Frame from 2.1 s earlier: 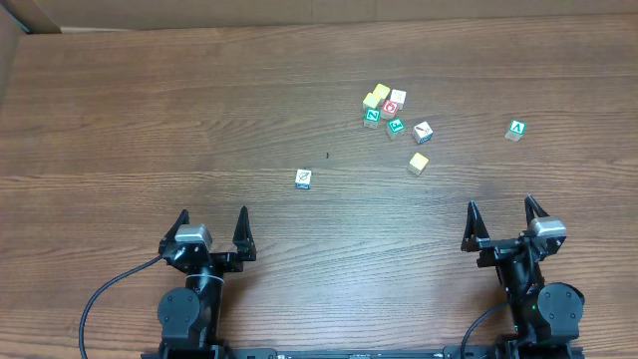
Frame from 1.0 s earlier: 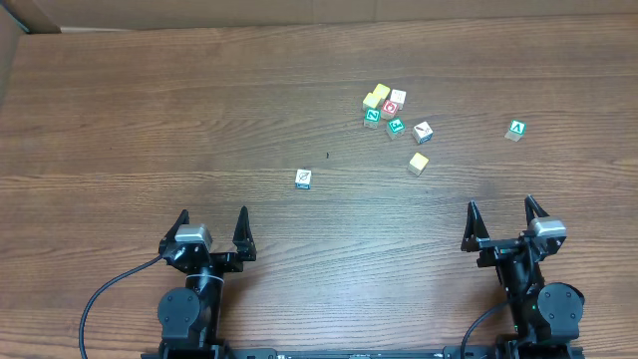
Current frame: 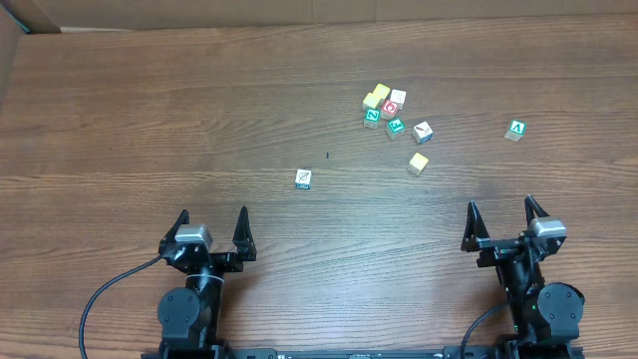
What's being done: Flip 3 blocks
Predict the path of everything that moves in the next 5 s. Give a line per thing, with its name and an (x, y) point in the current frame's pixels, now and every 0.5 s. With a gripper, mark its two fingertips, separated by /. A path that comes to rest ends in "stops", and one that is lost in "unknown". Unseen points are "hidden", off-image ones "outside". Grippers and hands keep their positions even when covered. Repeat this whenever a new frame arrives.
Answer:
robot's left gripper: (190, 213)/(240, 210) (189, 213)/(240, 210) (190, 213)/(240, 210) (190, 213)/(240, 210) (190, 213)/(240, 210) (190, 211)/(240, 209) (195, 218)/(249, 226) (175, 220)/(238, 233) (205, 153)/(260, 147) (252, 162)/(264, 159) (276, 168)/(297, 168)
robot's right gripper: (472, 203)/(525, 198) (472, 203)/(525, 198) (472, 203)/(525, 198) (472, 203)/(525, 198) (472, 203)/(525, 198) (466, 205)/(519, 197) (450, 220)/(495, 207) (482, 224)/(536, 208) (458, 156)/(508, 165) (441, 155)/(463, 163) (428, 151)/(455, 164)

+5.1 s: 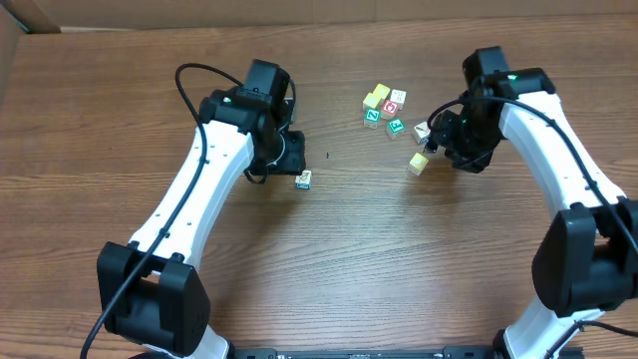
white block with blue side: (303, 179) (303, 179) (303, 179) (303, 179) (303, 179) (303, 179) (303, 179) (303, 179) (290, 176) (267, 177) (260, 178)
robot's left gripper: (279, 166)/(301, 166) (283, 165)/(302, 164) (288, 177)/(307, 176) (292, 175)/(314, 176) (292, 172)/(314, 174) (293, 170)/(315, 172) (296, 174)/(312, 175) (299, 180)/(306, 181) (290, 174)/(300, 174) (252, 182)/(262, 180) (256, 180)/(267, 179)
robot's right gripper: (425, 152)/(451, 165) (417, 157)/(447, 170) (418, 154)/(446, 168) (415, 153)/(443, 166) (411, 163)/(433, 174) (411, 160)/(427, 168) (412, 161)/(427, 169) (412, 162)/(427, 171) (401, 185)/(418, 192) (373, 203)/(395, 208) (422, 151)/(451, 164)

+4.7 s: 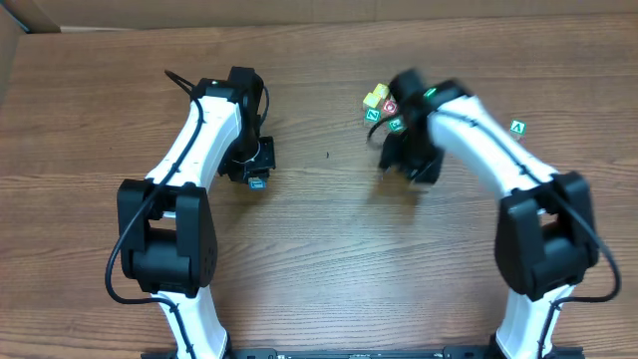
white block with blue side: (257, 179) (261, 177) (282, 195) stops
yellow block: hidden (422, 168) (423, 173) (418, 174) (420, 175) (416, 180) (404, 199) (367, 228) (350, 229) stops
robot's left gripper: (253, 182)/(263, 180) (257, 179)/(268, 177) (265, 178)/(277, 177) (264, 177)/(278, 176) (263, 177)/(278, 176) (263, 177)/(278, 176) (262, 180)/(277, 179) (235, 183)/(260, 179) (238, 183)/(262, 179) (239, 183)/(262, 179) (246, 183)/(270, 180)
robot's right gripper: (390, 168)/(419, 177) (418, 155)/(446, 166) (415, 161)/(435, 169) (409, 168)/(428, 174) (412, 170)/(430, 172) (411, 174)/(426, 175) (401, 194)/(412, 195) (360, 223)/(373, 223) (341, 227)/(354, 228) (345, 217)/(365, 218) (339, 188)/(379, 191)

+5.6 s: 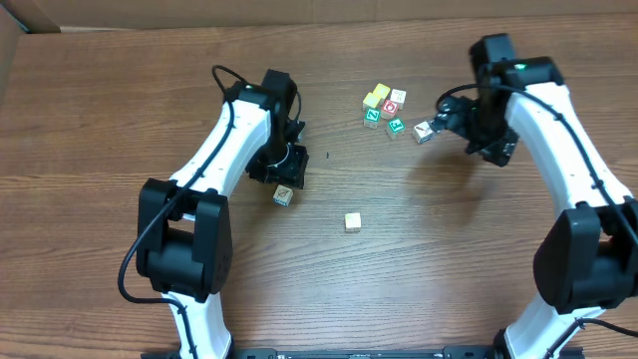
white block with blue side: (282, 195) (282, 195) (282, 195) (282, 197) (283, 198) (283, 199) (297, 206) hidden hidden hidden (317, 216)
robot's left gripper: (274, 181)/(298, 185) (272, 182)/(294, 185) (275, 191)/(292, 194) (275, 199)/(289, 201) (278, 191)/(292, 193) (278, 194)/(289, 196) (292, 202)/(302, 203) (312, 220)/(324, 220) (305, 219)/(318, 218) (311, 194)/(316, 194) (312, 187)/(312, 187)
robot's right gripper: (440, 133)/(484, 156) (453, 130)/(496, 156) stops

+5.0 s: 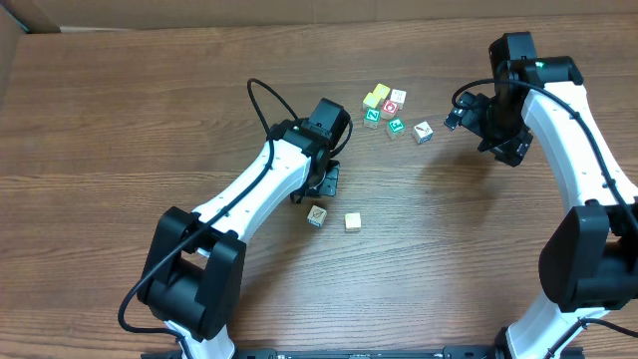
robot's left gripper: (312, 187)/(312, 187) (309, 204)/(309, 204) (312, 215)/(312, 215) (288, 217)/(289, 217) (236, 204)/(262, 195) (225, 205)/(270, 191) stops
robot's right gripper: (453, 130)/(496, 156) (453, 130)/(496, 156) (453, 130)/(496, 156) (453, 130)/(496, 156) (451, 114)/(492, 141) (449, 124)/(466, 135) (423, 113)/(448, 134) (416, 118)/(437, 139) (420, 119)/(436, 138) (419, 122)/(432, 139) (423, 138)/(435, 151)

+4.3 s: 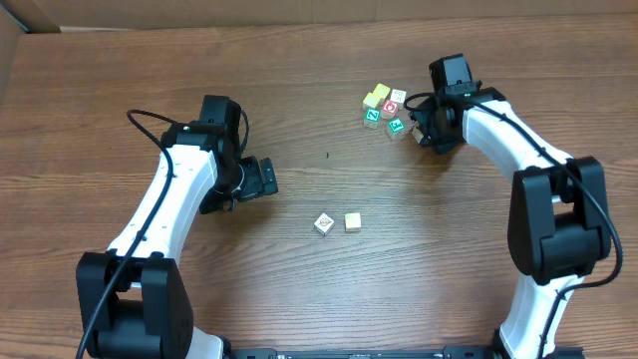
white block with dark line drawing: (422, 134) (425, 140) hidden (436, 153) (435, 153) (435, 153) (436, 154) (436, 154) (433, 152) (436, 164) (433, 186)
robot's right gripper: (419, 119)/(434, 139) (421, 128)/(432, 142) (424, 156)/(444, 167) (428, 151)/(449, 161) (426, 145)/(446, 154) (427, 147)/(446, 154) (430, 147)/(448, 153) (430, 147)/(448, 153) (425, 149)/(441, 154) (431, 153)/(444, 157) (424, 180)/(438, 183)

